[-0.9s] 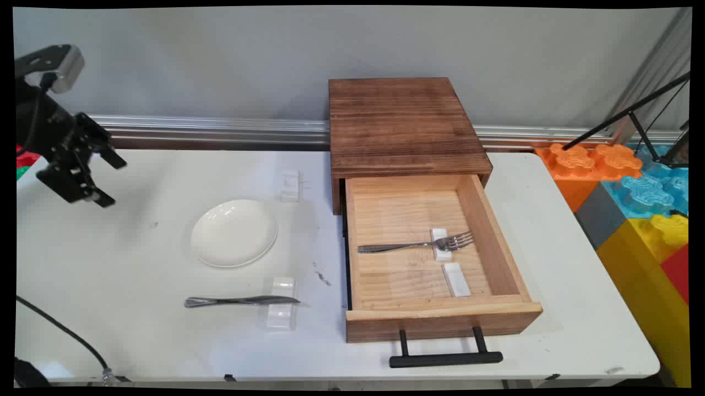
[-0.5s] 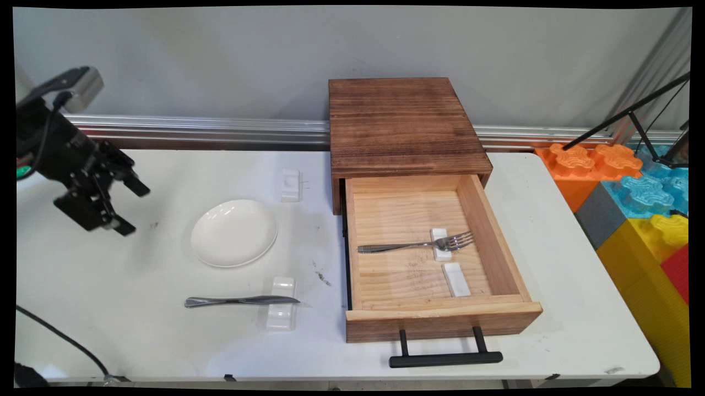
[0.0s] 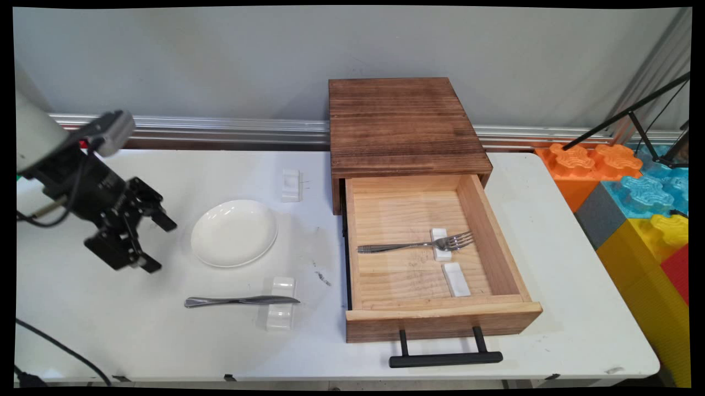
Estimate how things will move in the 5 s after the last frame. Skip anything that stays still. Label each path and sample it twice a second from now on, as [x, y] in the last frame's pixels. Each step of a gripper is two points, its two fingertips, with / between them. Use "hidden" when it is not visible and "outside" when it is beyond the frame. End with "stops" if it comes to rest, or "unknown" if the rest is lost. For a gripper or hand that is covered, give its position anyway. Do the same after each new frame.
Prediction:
silver table knife: [242, 300] [242, 300] [242, 300] [242, 300] [242, 300] [242, 300] [242, 300] [242, 299] [249, 284] [261, 259] [273, 233]
black robot gripper: [157, 268]/[173, 228] [184, 294]/[200, 252] [202, 303]/[217, 261] [219, 311]/[233, 269] [228, 317]/[241, 274] [232, 320]/[244, 277] [238, 313]/[245, 287] [242, 306]/[246, 294] [249, 290]/[252, 283] [261, 266]/[265, 258] [274, 241]/[277, 233]

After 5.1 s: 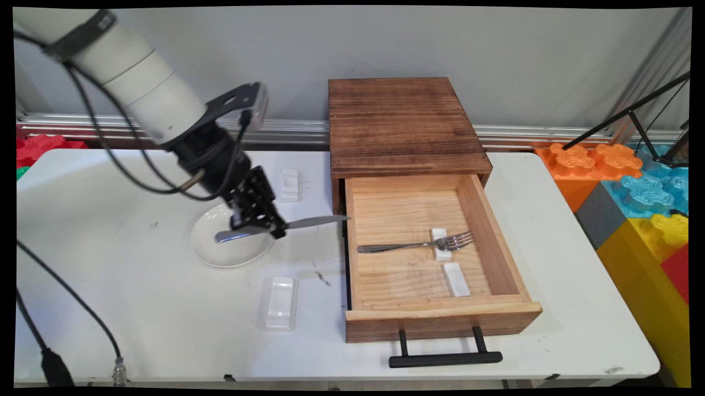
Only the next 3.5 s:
silver table knife: [282, 227] [335, 209] [382, 204] [418, 220] [433, 239] [433, 257] [426, 270] [421, 279]
black robot gripper: [281, 234]/[285, 227] [333, 217]/[335, 210] [380, 211]/[382, 204] [418, 228]/[419, 220] [433, 247]/[433, 239] [432, 265]/[431, 257] [426, 277]/[425, 270] [421, 287]/[420, 279]

